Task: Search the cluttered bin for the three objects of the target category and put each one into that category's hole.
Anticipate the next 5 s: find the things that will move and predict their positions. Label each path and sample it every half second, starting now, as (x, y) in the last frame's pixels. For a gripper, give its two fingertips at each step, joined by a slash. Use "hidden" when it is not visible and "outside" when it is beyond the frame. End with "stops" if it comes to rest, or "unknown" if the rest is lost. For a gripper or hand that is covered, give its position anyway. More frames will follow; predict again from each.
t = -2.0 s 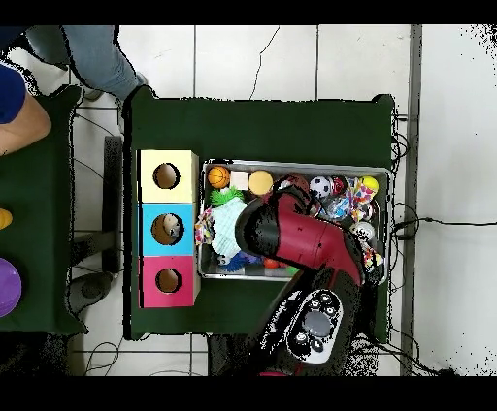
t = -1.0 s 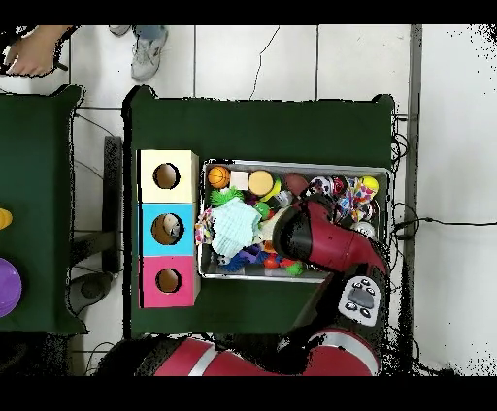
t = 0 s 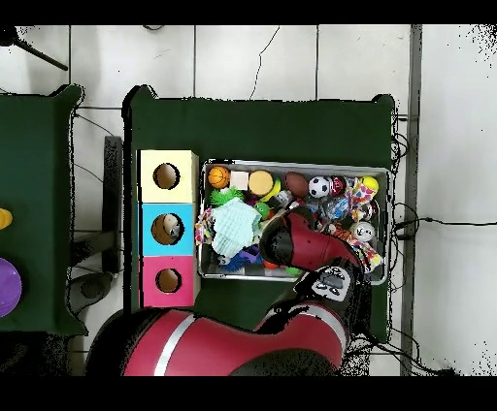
gripper: (312, 200)/(323, 209) (315, 201)/(326, 210) (329, 206)/(330, 207) (335, 205)/(336, 206) (327, 203)/(328, 203) (329, 195)/(329, 195) (331, 188)/(331, 188) (316, 191)/(317, 191) (298, 195)/(309, 204) (290, 195)/(302, 204) (303, 194)/(315, 202)

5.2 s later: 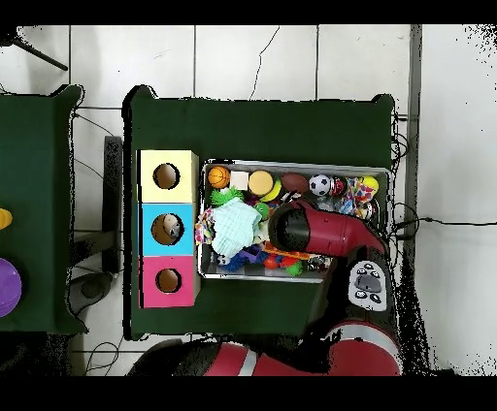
gripper: (307, 195)/(319, 204) (309, 204)/(320, 213) (310, 219)/(321, 226) (314, 224)/(326, 231) (317, 225)/(329, 232) (322, 221)/(334, 229) (317, 210)/(329, 218) (321, 206)/(333, 214) (323, 205)/(335, 213) (322, 199)/(334, 208) (317, 200)/(329, 208)

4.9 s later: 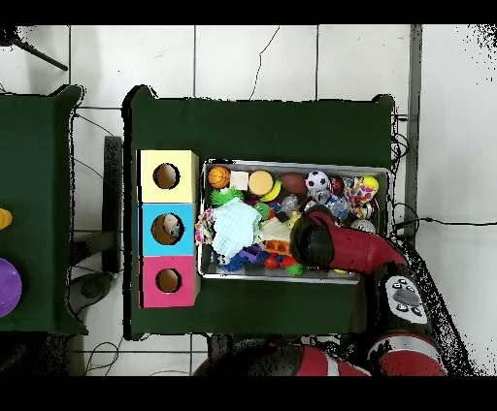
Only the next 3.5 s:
crumpled bottle with blue label: (332, 203) (325, 207) (322, 208) (323, 207) (323, 207) (322, 207) (319, 206) (317, 205)
gripper: (319, 199)/(330, 208) (301, 212)/(313, 219) (298, 224)/(310, 232) (310, 220)/(323, 228) (319, 216)/(332, 223) (320, 207)/(332, 214) (313, 206)/(326, 212) (301, 206)/(304, 207)

